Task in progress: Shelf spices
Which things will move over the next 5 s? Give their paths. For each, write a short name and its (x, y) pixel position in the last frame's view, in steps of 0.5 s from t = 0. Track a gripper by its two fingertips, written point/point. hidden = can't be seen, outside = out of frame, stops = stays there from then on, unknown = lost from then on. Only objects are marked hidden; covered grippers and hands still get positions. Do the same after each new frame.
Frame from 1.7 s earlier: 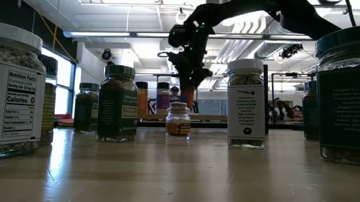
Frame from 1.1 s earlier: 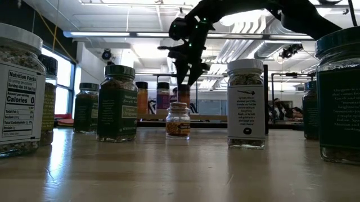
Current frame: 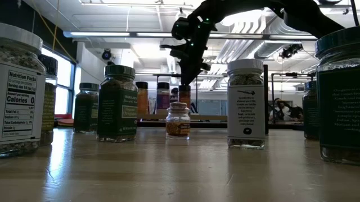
yellow-green spice bottle with black cap: (41, 100) (41, 100) (41, 100) (41, 100) (41, 100) (41, 100) (41, 100) (46, 90) (119, 59) (184, 67) (198, 92)
robot's left gripper: outside outside outside outside outside (67, 39)/(13, 9) (65, 81)/(9, 65) (53, 84)/(19, 73) (128, 33)/(120, 24) (190, 62)/(194, 59) (195, 84)/(200, 85)
robot's right gripper: (183, 85)/(185, 86) (184, 84)/(186, 85) (184, 59)/(187, 60) (187, 16)/(188, 18) (209, 25)/(210, 28) (231, 5)/(232, 9) (244, 0)/(245, 5) (244, 1)/(245, 4) (246, 3)/(247, 7) (258, 14)/(259, 16) (260, 14)/(262, 17)

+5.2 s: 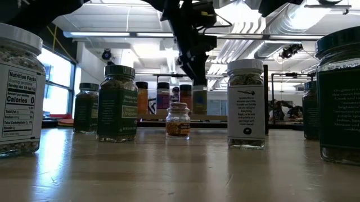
yellow-green spice bottle with black cap: (200, 97) (199, 97) (199, 97) (199, 97) (200, 96) (204, 95) (209, 96) (211, 96) (211, 98) stops
robot's left gripper: (198, 84)/(203, 84) (187, 60)/(196, 56) (157, 15)/(167, 6) (145, 19)/(154, 10) (145, 19)/(155, 10) (145, 18)/(156, 9) (145, 17)/(156, 8) (148, 17)/(159, 7) stops
robot's right gripper: (260, 14)/(262, 17) (253, 20)/(256, 22) (202, 48)/(209, 55) (193, 79)/(200, 83) (191, 92)/(195, 93) (202, 91)/(206, 93) (204, 91)/(209, 93) (205, 92)/(210, 94) (203, 91)/(210, 94) (201, 90)/(208, 93) (200, 82)/(207, 85)

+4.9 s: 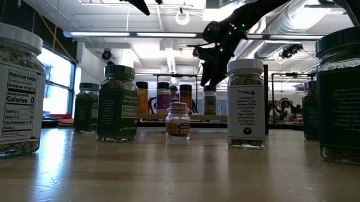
bagel seasoning jar with white lid: (246, 104) (246, 104) (246, 104) (246, 104) (246, 104) (240, 102) (224, 98) (215, 107) (223, 104) (229, 103) (204, 125)
robot's left gripper: (149, 15)/(160, 5) (147, 10)/outside outside outside outside outside outside outside outside outside outside
robot's right gripper: (201, 86)/(208, 88) (204, 48)/(211, 53) outside/(230, 7) outside/(233, 8) (232, 53)/(234, 74) (243, 87)/(243, 94) (230, 84)/(215, 86) (230, 80)/(213, 87) (271, 37)/(254, 78) (270, 19)/(243, 58) (220, 65)/(219, 79)

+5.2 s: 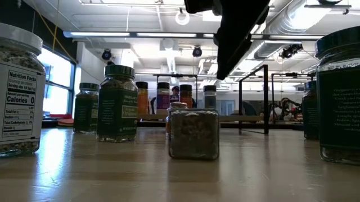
bagel seasoning jar with white lid: (194, 134) (194, 134) (194, 134) (202, 136) (192, 137) (187, 142) (200, 127) (201, 125) (198, 127) (194, 129) (207, 129)
robot's right gripper: (222, 65)/(221, 79) (221, 63)/(250, 83) (195, 107)/(236, 116) (191, 135)/(231, 143) (190, 132)/(238, 141) (197, 154)/(242, 162) (216, 135)/(224, 137) (219, 93)/(225, 95) (230, 101)/(268, 106) (204, 123)/(243, 134) (228, 108)/(265, 114)

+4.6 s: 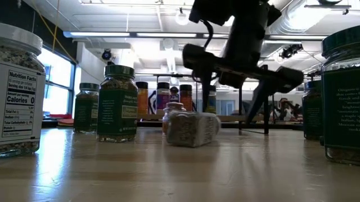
bagel seasoning jar with white lid: (193, 129) (211, 129) (228, 128) (242, 128) (242, 128) (247, 128) (244, 128) (240, 128) (240, 65) (241, 3) hidden
robot's left gripper: outside outside outside (194, 8)/outside (222, 86)/(242, 78) (227, 122)/(251, 119) (223, 104)/(246, 99) (224, 134)/(246, 137) (235, 112)/(248, 108) outside outside
robot's right gripper: (211, 121)/(250, 130) (228, 109)/(264, 115) (236, 28)/(253, 44) outside outside outside outside outside outside outside outside

